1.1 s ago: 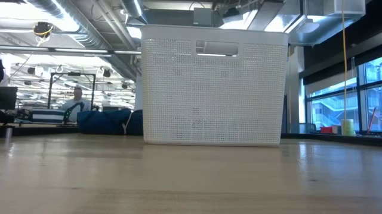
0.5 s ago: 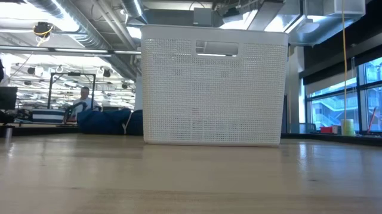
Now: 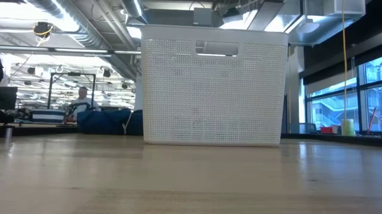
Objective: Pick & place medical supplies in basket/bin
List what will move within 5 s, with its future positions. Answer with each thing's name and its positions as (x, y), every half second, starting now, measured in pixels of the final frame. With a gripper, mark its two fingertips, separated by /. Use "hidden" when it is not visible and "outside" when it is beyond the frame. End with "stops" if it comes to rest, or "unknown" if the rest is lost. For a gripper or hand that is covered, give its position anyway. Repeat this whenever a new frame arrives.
robot's right gripper: outside outside outside outside (188, 53)/(192, 59) (188, 94)/(191, 97) (189, 106)/(193, 107) (187, 106)/(193, 108) (186, 105)/(194, 108) (185, 92)/(193, 97) (188, 46)/(196, 57)

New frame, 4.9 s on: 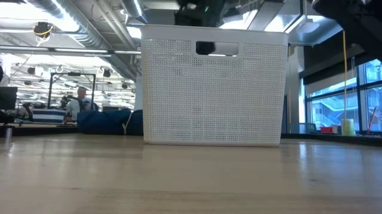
robot's left gripper: outside outside outside (85, 14)/(86, 0) (97, 41)/(99, 28) (100, 65)/(104, 55) (98, 66)/(103, 59) stops
robot's right gripper: (184, 58)/(192, 67) outside/(213, 14) outside outside/(287, 4) outside/(298, 14) (308, 4)/(297, 27) (294, 35)/(290, 52) (293, 40)/(290, 56) stops

